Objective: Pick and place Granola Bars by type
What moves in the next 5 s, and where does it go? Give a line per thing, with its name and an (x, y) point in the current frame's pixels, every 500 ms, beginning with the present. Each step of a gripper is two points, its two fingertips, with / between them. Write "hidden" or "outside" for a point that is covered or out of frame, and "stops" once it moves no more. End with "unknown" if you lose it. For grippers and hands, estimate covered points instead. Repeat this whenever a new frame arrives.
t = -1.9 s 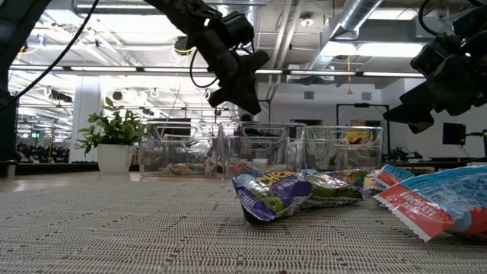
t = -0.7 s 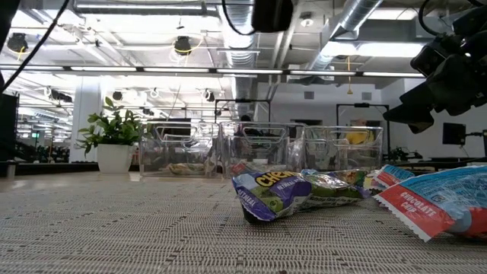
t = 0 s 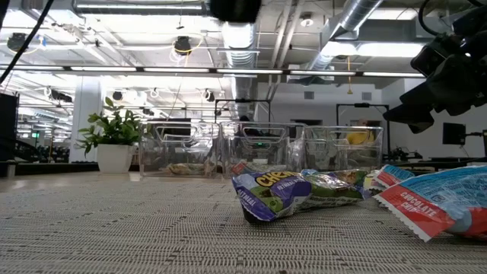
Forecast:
purple and green granola bar: (295, 194) (295, 194) (295, 194) (299, 194) (306, 193) (318, 178) (359, 122) (419, 32) hidden (359, 45) (320, 79)
blue and red chocolate chip bar: (443, 201) (443, 201) (443, 201) (443, 200) (445, 199) (453, 201) (460, 204) stops
robot's left gripper: outside (312, 68)/(320, 58) (284, 153)/(312, 133) (288, 206)/(339, 180) (290, 211)/(323, 201) (313, 211)/(323, 206) (364, 143)/(374, 136) (446, 1)/outside outside (370, 47)/(373, 42) (322, 81)/(324, 78)

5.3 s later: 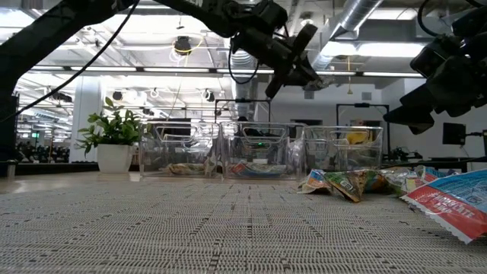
purple and green granola bar: (316, 84) (320, 100) (323, 135) (326, 170) stops
robot's left gripper: (319, 85)/(321, 83) (315, 102)/(318, 100) (318, 98)/(326, 92) (343, 85)/(350, 75) (389, 53)/(401, 31) (438, 24)/outside (257, 120)/(257, 86) (111, 147)/(101, 128) (104, 137)/(93, 121) (121, 112)/(108, 99) (117, 102)/(105, 90)

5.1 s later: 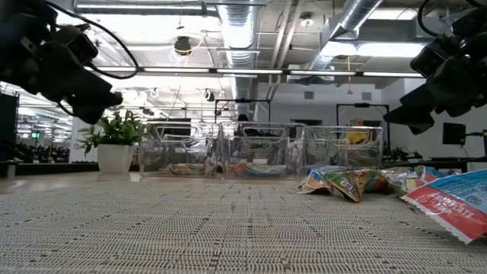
purple granola bar: (385, 177) (385, 177) (385, 177) (385, 177) (385, 177) (385, 177) (385, 177) (385, 177) (385, 177) (385, 177) (362, 137)
robot's left gripper: (120, 99)/(109, 88) (126, 72)/(116, 62) (126, 66)/(115, 59) stops
robot's right gripper: (400, 106)/(385, 120) (400, 106)/(385, 120) (400, 106)/(385, 120) (400, 106)/(385, 120) (400, 106)/(385, 120) (401, 108)/(382, 115) (375, 64)/(378, 94) (363, 111)/(378, 130) (357, 165)/(376, 168) (359, 182)/(372, 182) (352, 167)/(354, 167)

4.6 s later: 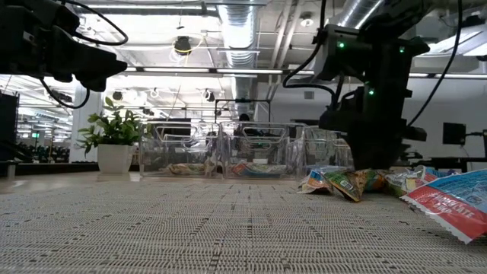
purple granola bar: (385, 177) (356, 127) (328, 76) (324, 69) (346, 107) (348, 123) (345, 147) (342, 165) stops
robot's right gripper: (362, 182)/(371, 182) (341, 151)/(343, 152) (300, 49)/(301, 51) (306, 74)/(307, 75) (340, 106)/(342, 106) (333, 122)/(339, 123) (323, 110)/(336, 115) (348, 43)/(358, 68) (473, 91)/outside (483, 157)/outside (474, 184)/outside

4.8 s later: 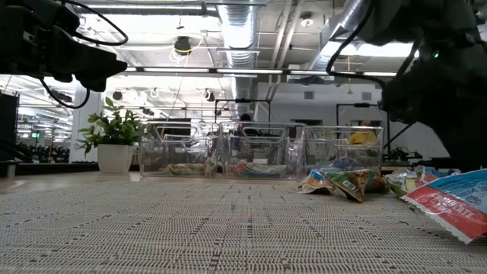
purple granola bar: hidden hidden (441, 164) (347, 94) (298, 76) (324, 110) (335, 145) (331, 163) (329, 164) stops
robot's right gripper: (474, 174)/outside (473, 191)/outside (433, 166)/(435, 167) (331, 85)/(332, 88) (297, 69)/(298, 72) (326, 101)/(328, 102) (336, 114)/(341, 115) (317, 102)/(326, 106) (310, 79)/(301, 73) (322, 104)/(304, 93) (322, 143)/(301, 132)

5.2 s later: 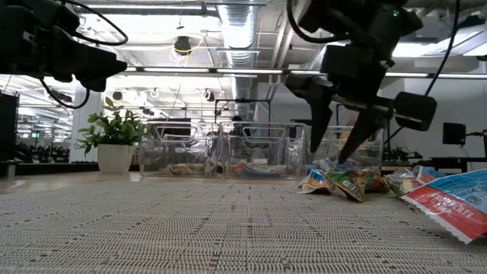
blue and orange granola bar: (320, 183) (320, 183) (297, 140) (274, 97) (252, 55) (234, 23) (218, 40) (196, 79) (191, 110) (188, 145) (185, 161)
robot's right gripper: (340, 160)/(315, 151) (344, 173)/(312, 161) (329, 185)/(308, 176) (316, 169)/(313, 168) (251, 54)/(251, 54) (231, 14)/(231, 15) (217, 37)/(217, 37) (187, 70)/(187, 70) (190, 116)/(191, 116) (189, 116)/(193, 118) (181, 59)/(182, 74)

